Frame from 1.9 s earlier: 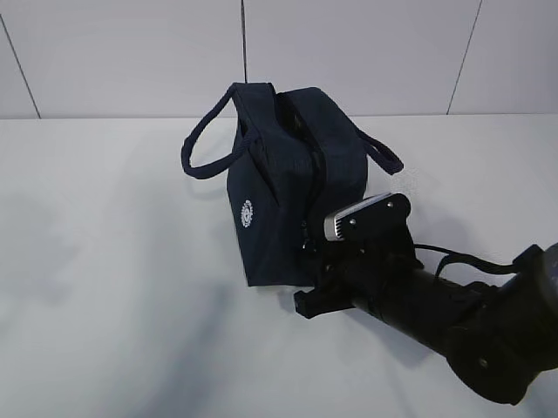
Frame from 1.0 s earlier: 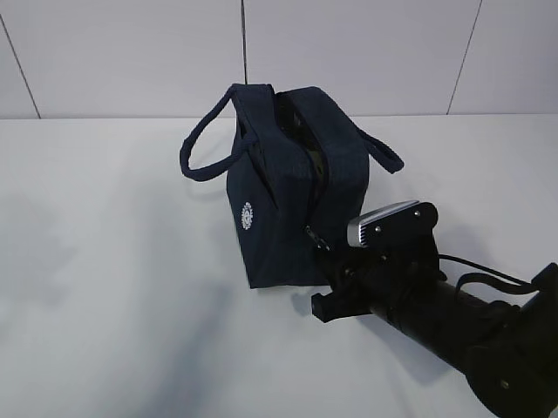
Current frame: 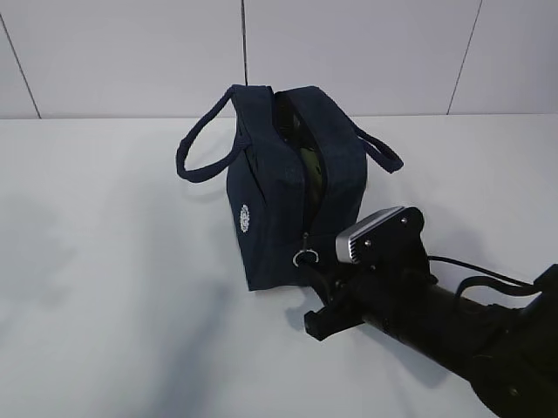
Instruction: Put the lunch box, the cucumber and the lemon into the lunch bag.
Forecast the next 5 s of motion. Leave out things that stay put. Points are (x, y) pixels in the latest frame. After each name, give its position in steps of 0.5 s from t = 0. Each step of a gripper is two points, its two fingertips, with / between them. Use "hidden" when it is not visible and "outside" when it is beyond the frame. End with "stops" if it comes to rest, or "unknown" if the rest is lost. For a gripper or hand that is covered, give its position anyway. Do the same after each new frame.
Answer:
robot's left gripper: outside outside outside outside outside outside outside outside (49, 259)/(68, 267) (84, 292)/(102, 298) (139, 295)/(157, 304)
robot's right gripper: (305, 267)/(321, 257) (303, 268)/(319, 257) (305, 273)/(320, 262) (297, 271)/(312, 260) (293, 267)/(308, 256) (295, 264)/(305, 257) (299, 261)/(303, 259) (301, 257)/(301, 257) (309, 249)/(309, 249) (319, 242)/(319, 242) (328, 227)/(328, 227)

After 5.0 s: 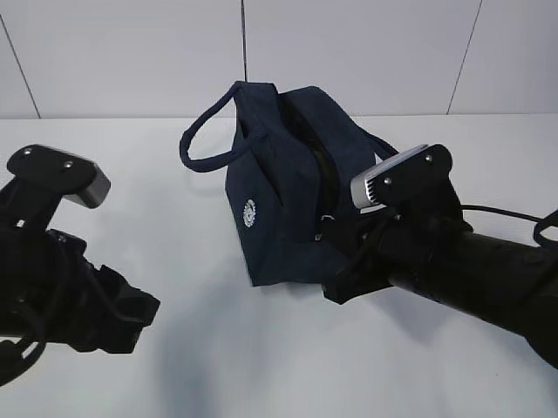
navy lunch bag: (297, 183) (295, 181) (292, 179) (289, 178) (289, 178) (290, 181) (291, 185) (293, 192) (293, 195) (291, 199) (296, 200)
robot's left gripper: (136, 297)/(153, 306) (167, 271)/(190, 281) (192, 242)/(215, 252) (229, 213)/(254, 224) (253, 207)/(278, 218) (268, 215)/(271, 216) (265, 216)/(266, 217) (281, 232)/(283, 232) (286, 239)/(288, 239) (277, 244)/(279, 244) (265, 235)/(297, 250)
robot's right gripper: (327, 228)/(327, 228) (315, 179)/(315, 179) (302, 132)/(302, 132) (302, 129)/(302, 129) (302, 129)/(302, 129) (302, 128)/(302, 128) (302, 111)/(302, 111) (321, 109)/(321, 109) (320, 102)/(320, 102) (314, 89)/(314, 89) (320, 85)/(320, 85)

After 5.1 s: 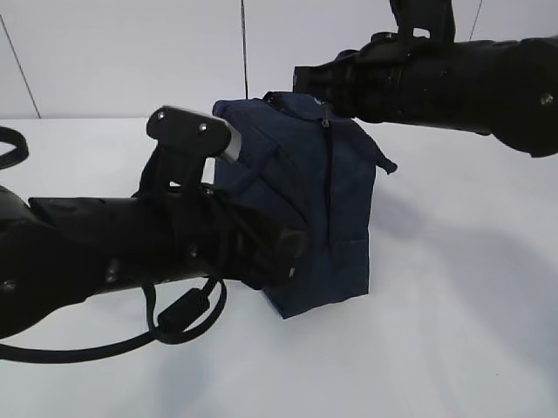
navy lunch bag: (297, 200) (298, 200) (295, 200) (298, 201) (297, 204) (288, 204) (282, 207) (283, 209) (285, 211) (283, 213) (278, 216)
robot's left gripper: (267, 222)/(304, 238) (280, 187)/(320, 195) (293, 180)/(333, 182) (315, 187)/(316, 187) (313, 195)/(313, 195) (277, 188)/(277, 188) (269, 199)/(269, 199) (273, 205)/(273, 205) (274, 213)/(274, 213) (266, 218)/(267, 218) (232, 174)/(268, 181)
robot's right gripper: (320, 87)/(320, 87) (320, 88)/(320, 88) (321, 88)/(321, 88) (321, 90)/(321, 90) (319, 96)/(319, 96) (329, 78)/(329, 78) (318, 84)/(318, 84) (316, 60)/(316, 60) (312, 61)/(312, 61) (316, 72)/(316, 72) (321, 82)/(321, 82)

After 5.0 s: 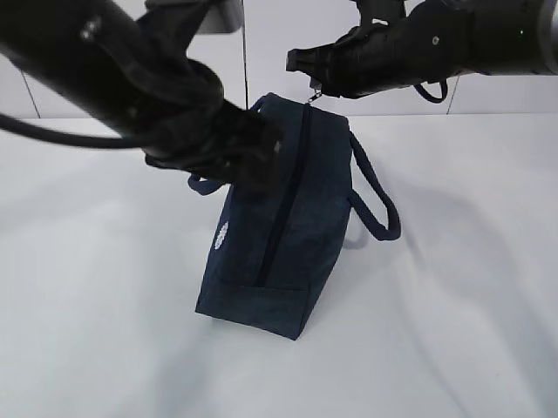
navy lunch bag: (278, 216) (278, 216) (279, 216) (275, 218) (275, 218) (275, 214) (272, 216) (268, 219) (263, 222) (255, 221) (255, 222)
robot's left gripper: (232, 174)/(268, 181) (181, 99)/(218, 94) (225, 128)/(259, 120) (254, 159)/(260, 158) (257, 159)/(257, 159) (265, 152)/(265, 152) (257, 157)/(257, 157) (252, 161)/(253, 161) (241, 161)/(264, 162) (222, 137)/(251, 137) (242, 143)/(267, 140)
robot's right gripper: (321, 82)/(321, 82) (324, 93)/(324, 93) (324, 93)/(324, 93) (324, 92)/(324, 92) (322, 83)/(322, 83) (324, 97)/(324, 97) (316, 118)/(316, 118) (308, 125)/(308, 125) (303, 107)/(303, 107) stops

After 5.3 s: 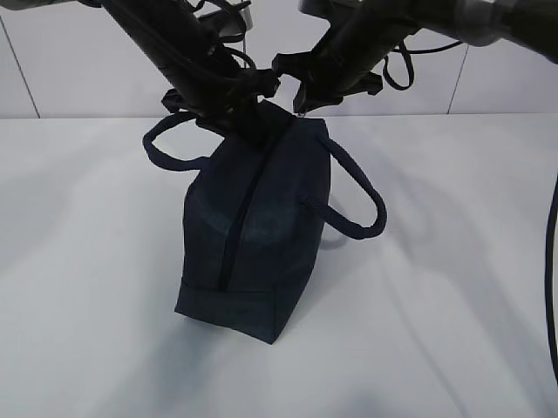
navy lunch bag: (254, 222) (249, 225) (241, 226) (239, 228) (235, 228) (229, 227) (218, 228) stops
robot's left gripper: (254, 143)/(260, 142) (256, 146)/(256, 146) (254, 145)/(254, 145) (253, 145)/(253, 145) (251, 145)/(251, 145) (245, 145)/(246, 145) (223, 151)/(224, 151) (215, 151)/(219, 152) (185, 120)/(215, 128) (122, 45)/(159, 52) outside
robot's right gripper: (302, 108)/(302, 108) (301, 131)/(301, 131) (299, 152)/(299, 152) (298, 158)/(298, 158) (298, 158)/(301, 159) (297, 120)/(319, 122) (298, 80)/(323, 82) (329, 80)/(355, 81) (397, 93)/(428, 91) (487, 57)/(523, 55) outside

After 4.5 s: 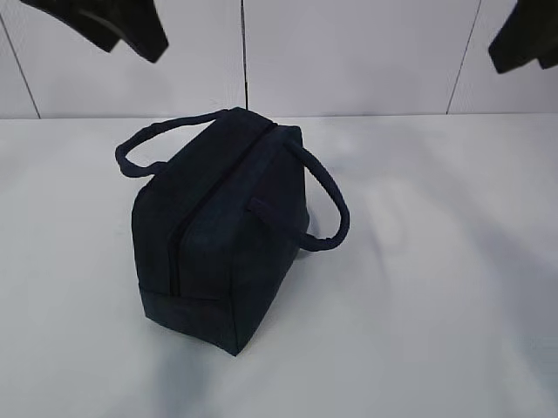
robot's left gripper: (117, 43)/(154, 51) outside outside stops
robot's right gripper: (491, 58)/(528, 56) outside outside stops

